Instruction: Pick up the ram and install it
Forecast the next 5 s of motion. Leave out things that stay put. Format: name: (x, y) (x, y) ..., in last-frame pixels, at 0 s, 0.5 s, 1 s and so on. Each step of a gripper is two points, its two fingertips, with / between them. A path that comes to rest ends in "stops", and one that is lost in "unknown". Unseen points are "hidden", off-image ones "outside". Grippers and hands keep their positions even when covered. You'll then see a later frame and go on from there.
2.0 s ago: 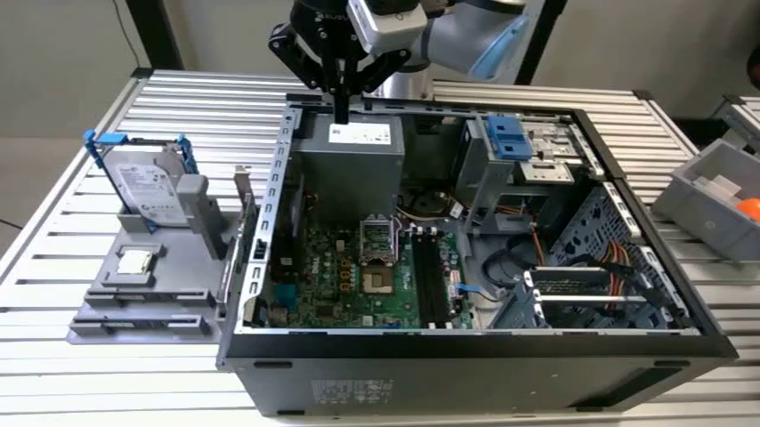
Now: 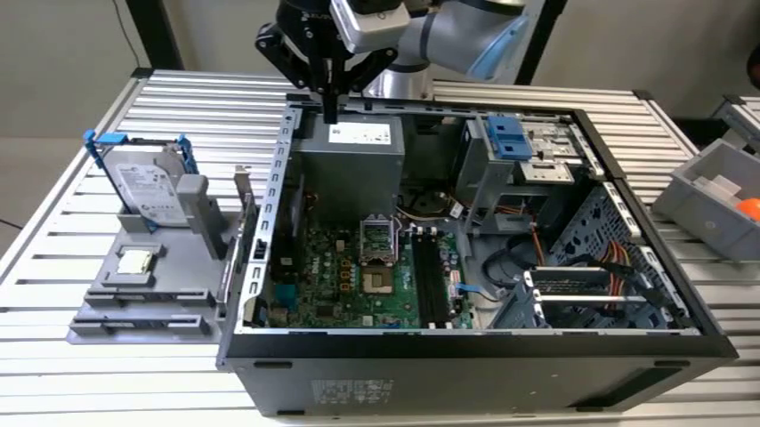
gripper: (332, 120)/(332, 120) (330, 120)/(330, 120) (327, 119)/(327, 119) (324, 119)/(324, 119) (320, 119)/(320, 119) (317, 119)/(317, 119) (315, 119)/(315, 119) (312, 119)/(312, 119) (309, 119)/(309, 119) stops

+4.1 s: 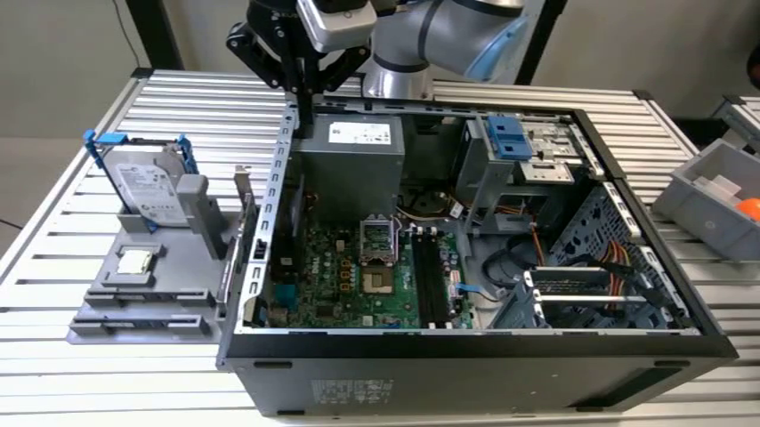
gripper: (309, 119)/(309, 119) (307, 119)/(307, 119) (305, 119)/(305, 119) (303, 119)/(303, 119) (301, 119)/(301, 119) (299, 119)/(299, 119) (296, 120)/(296, 120) (294, 120)/(294, 120) (290, 120)/(290, 120) stops

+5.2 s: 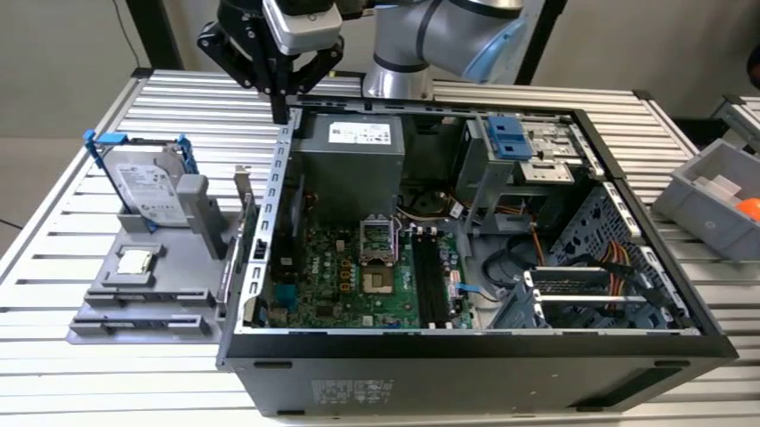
gripper: (283, 120)/(283, 120) (279, 120)/(279, 120) (276, 120)/(276, 120) (272, 120)/(272, 120) (268, 120)/(268, 120) (264, 120)/(264, 120) (260, 119)/(260, 119) (256, 119)/(256, 119) (252, 119)/(252, 119) (248, 119)/(248, 119) (243, 119)/(243, 119)

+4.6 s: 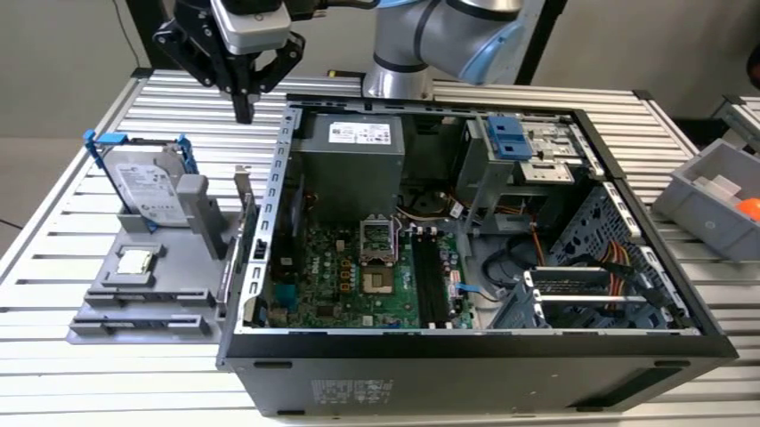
gripper: (247, 119)/(247, 119) (242, 119)/(242, 119) (240, 119)/(240, 119) (238, 119)/(238, 119) (233, 119)/(233, 119) (226, 119)/(226, 119) (222, 119)/(222, 119) (216, 119)/(216, 119) (209, 119)/(209, 119) (202, 119)/(202, 119) (197, 118)/(197, 118)

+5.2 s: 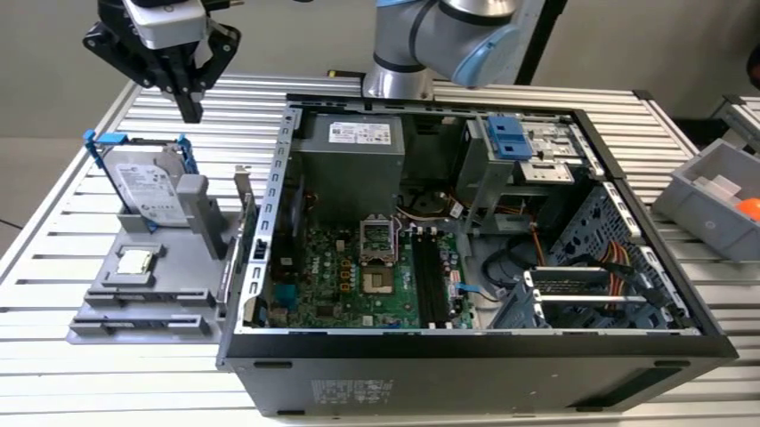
gripper: (195, 118)/(195, 118) (191, 118)/(191, 118) (186, 118)/(186, 118) (181, 118)/(181, 118) (175, 118)/(175, 118) (170, 118)/(170, 118) (165, 118)/(165, 118) (161, 118)/(161, 118) (156, 117)/(156, 117) (149, 117)/(149, 117) (142, 117)/(142, 117)

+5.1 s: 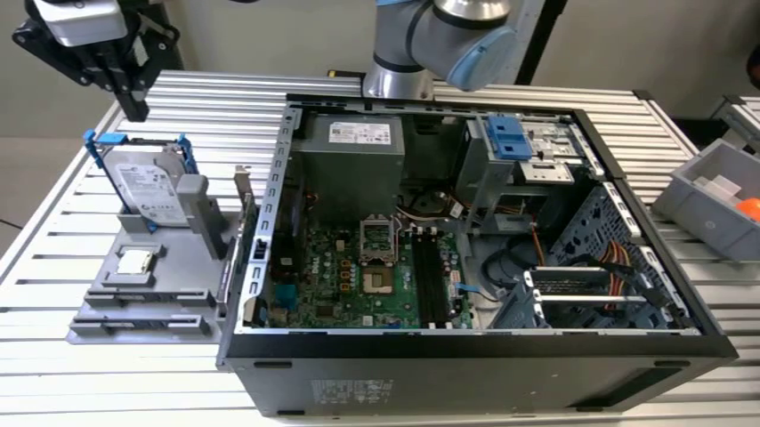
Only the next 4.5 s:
gripper: (140, 117)/(140, 117) (134, 117)/(134, 117) (130, 117)/(130, 117) (129, 117)/(129, 117) (128, 118)/(128, 118) (128, 119)/(128, 119) (126, 120)/(126, 120) stops

